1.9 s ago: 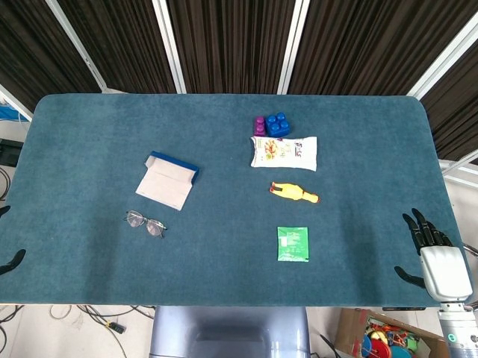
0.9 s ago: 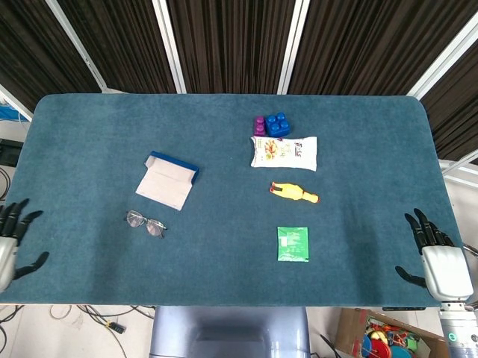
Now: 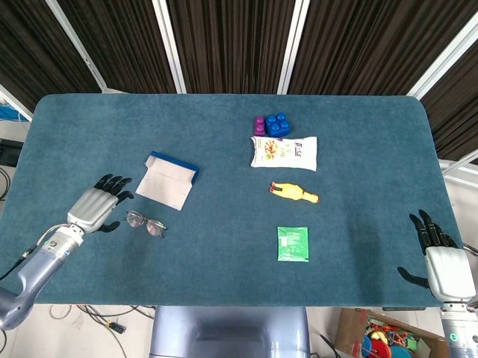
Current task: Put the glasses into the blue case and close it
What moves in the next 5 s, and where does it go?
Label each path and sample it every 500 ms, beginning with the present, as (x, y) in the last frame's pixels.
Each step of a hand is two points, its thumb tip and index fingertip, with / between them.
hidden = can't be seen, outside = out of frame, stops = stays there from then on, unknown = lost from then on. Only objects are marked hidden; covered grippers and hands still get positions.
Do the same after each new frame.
wire-rimmed glasses: (146, 223) (146, 223) (146, 223) (146, 223) (145, 221) (146, 210) (155, 192) (163, 183) (167, 181) (170, 179) (171, 177)
left robot hand: (119, 223)/(133, 197) (129, 222)/(137, 207) (139, 225)/(144, 214) (144, 224)/(148, 217) (145, 221)/(148, 216) (146, 209)/(148, 205) (153, 192)/(156, 188) (160, 184)/(163, 179) (164, 181)/(167, 177) (168, 179)/(171, 174) (170, 178)/(172, 172)
right robot hand: (398, 268)/(410, 215) (400, 267)/(412, 214) (400, 267)/(414, 214) (400, 267)/(415, 214) (401, 268)/(415, 214) (401, 268)/(416, 215) stops

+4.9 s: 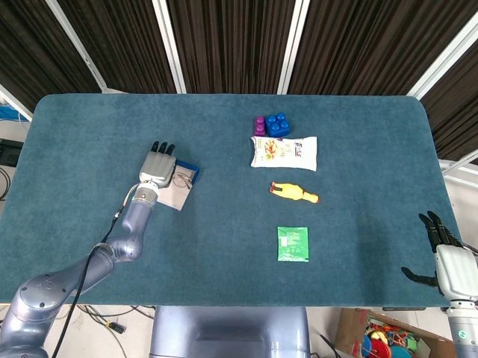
left robot hand: (169, 178)/(172, 173) (172, 179)/(176, 163) (166, 186)/(174, 159) (156, 197)/(165, 167) (156, 202)/(163, 172) (161, 203)/(168, 173) (163, 203)/(171, 174) (168, 200)/(175, 172) (173, 196)/(179, 168) (173, 197)/(180, 168) (164, 200)/(172, 173)

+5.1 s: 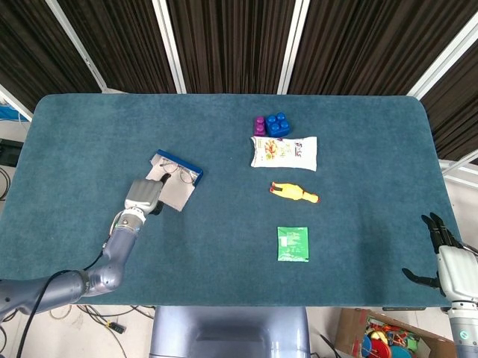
wire-rimmed glasses: (178, 172) (178, 172) (178, 172) (178, 172) (178, 171) (180, 167) (183, 162) (184, 159) (183, 160) (183, 161) (180, 168)
blue glasses case: (171, 180) (171, 180) (171, 180) (171, 180) (171, 179) (174, 175) (178, 169) (180, 164) (179, 164) (178, 165) (176, 170)
left robot hand: (162, 201)/(170, 175) (152, 212)/(163, 179) (146, 207)/(161, 178) (158, 204)/(173, 180) (164, 203)/(177, 180) (167, 198)/(179, 179) (171, 188)/(182, 173) (173, 179)/(181, 164) (169, 178)/(176, 165) (166, 179)/(173, 166) (162, 181)/(169, 169)

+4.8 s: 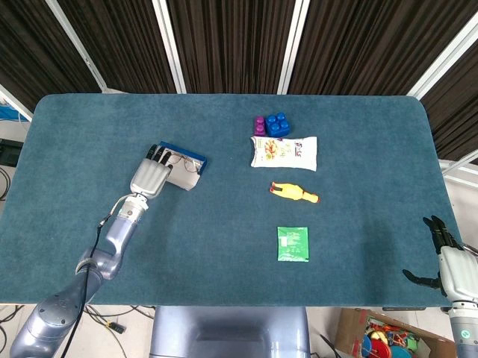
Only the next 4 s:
wire-rimmed glasses: (182, 162) (176, 176) (174, 180) hidden hidden hidden hidden hidden hidden
blue glasses case: (178, 166) (173, 176) (173, 179) stops
left robot hand: (165, 179)/(172, 166) (158, 184)/(165, 173) (161, 181)/(168, 167) (164, 177)/(171, 163) (168, 174)/(174, 160) (172, 174)/(178, 160) (173, 173)/(183, 150) (168, 169)/(178, 141) (117, 204)/(127, 168)

